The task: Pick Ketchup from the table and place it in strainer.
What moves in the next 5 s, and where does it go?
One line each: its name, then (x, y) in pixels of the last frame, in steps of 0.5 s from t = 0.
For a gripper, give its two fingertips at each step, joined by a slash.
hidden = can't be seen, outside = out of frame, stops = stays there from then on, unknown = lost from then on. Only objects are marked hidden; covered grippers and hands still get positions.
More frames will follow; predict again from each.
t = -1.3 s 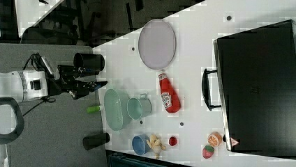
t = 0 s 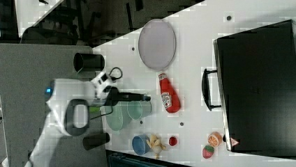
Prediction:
red ketchup bottle: (169, 94) (169, 94) (169, 94) (169, 92) (164, 91) (136, 89) (108, 88) (101, 93) (99, 100) (106, 105) (115, 107)
robot gripper: (150, 99)/(146, 96) (161, 97)/(157, 95) (172, 96)/(166, 93) (175, 99)/(169, 96) (173, 100)/(167, 98) (146, 99)/(140, 97) (119, 98)/(112, 97) (111, 103)/(105, 102) (108, 110)/(104, 109) (109, 112)/(106, 112) (112, 109)/(107, 107)

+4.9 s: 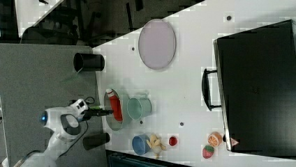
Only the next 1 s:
robot gripper: (113, 112)/(109, 111) (109, 102)/(101, 96) (105, 94)/(94, 81)

